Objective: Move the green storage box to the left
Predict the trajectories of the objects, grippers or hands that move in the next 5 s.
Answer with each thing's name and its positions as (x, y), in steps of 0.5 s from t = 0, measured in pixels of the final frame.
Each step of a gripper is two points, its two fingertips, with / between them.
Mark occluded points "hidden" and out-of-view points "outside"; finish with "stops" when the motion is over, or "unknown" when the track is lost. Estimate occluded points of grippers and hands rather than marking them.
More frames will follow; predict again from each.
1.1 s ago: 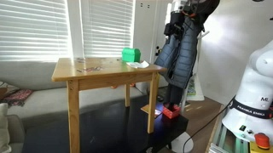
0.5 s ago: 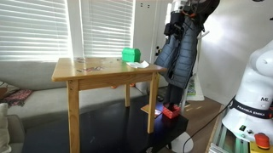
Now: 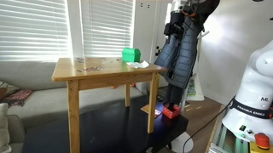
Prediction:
gripper: (176, 47)/(167, 44) (165, 40)/(156, 37) (153, 36)/(142, 36) (144, 40)/(134, 40) (139, 44)/(129, 45) (137, 46)/(128, 48) (137, 48)/(128, 50) (136, 52)/(128, 54) (136, 53)/(128, 55) stops

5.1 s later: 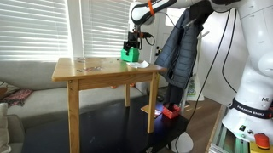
green storage box: (130, 55) (126, 49) (121, 43) (111, 44) (111, 46) (108, 51) (104, 55) (101, 58) stops
gripper: (135, 55)/(128, 55) (132, 49)/(124, 50) (127, 45)/(116, 45) (117, 46)/(105, 45) (118, 48)/(105, 47) (116, 52)/(103, 53) (112, 55)/(99, 55) (109, 59)/(96, 59) (109, 58)/(94, 58) (110, 55)/(94, 55) (113, 44)/(96, 44)

